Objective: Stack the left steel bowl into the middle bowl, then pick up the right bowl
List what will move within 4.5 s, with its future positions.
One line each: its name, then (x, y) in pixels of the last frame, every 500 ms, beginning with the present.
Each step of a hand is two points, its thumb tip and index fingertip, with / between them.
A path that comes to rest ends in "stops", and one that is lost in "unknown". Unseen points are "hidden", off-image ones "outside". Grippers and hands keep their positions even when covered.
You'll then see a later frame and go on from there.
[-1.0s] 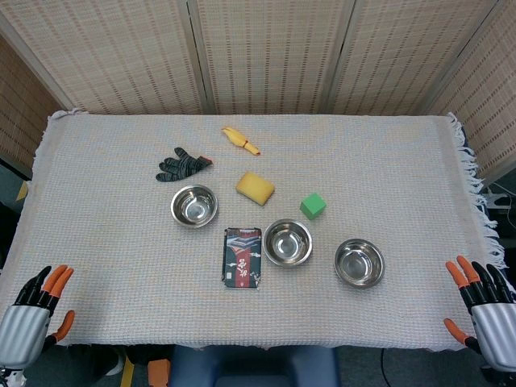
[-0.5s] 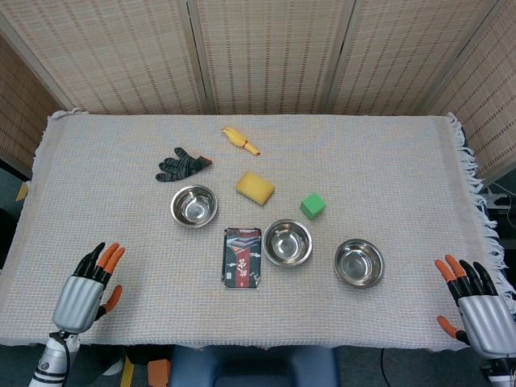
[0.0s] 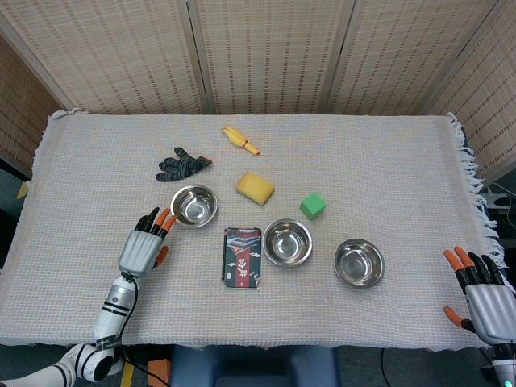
steel bowl: (194, 206) (193, 207) (204, 204) (259, 226) (288, 240) stops
steel bowl: (359, 263) (359, 263) (359, 263) (359, 263) (359, 263) (359, 263) (357, 262) (353, 259) (342, 249) (306, 235)
left robot hand: (166, 247)/(176, 216) (177, 231)/(181, 214) (196, 227)/(198, 215) (246, 249)/(251, 235) (273, 263)/(281, 249) (237, 258)/(253, 230) (161, 252)/(172, 223) (106, 257)/(112, 225) (82, 259)/(85, 226) (71, 256)/(72, 222)
right robot hand: (445, 308)/(446, 252) (443, 310)/(442, 254) (443, 310)/(443, 254) (456, 307)/(462, 249) (461, 308)/(468, 249) (449, 310)/(453, 251) (412, 304)/(411, 251) (361, 283)/(358, 242) (338, 268)/(333, 230) (307, 254)/(302, 216)

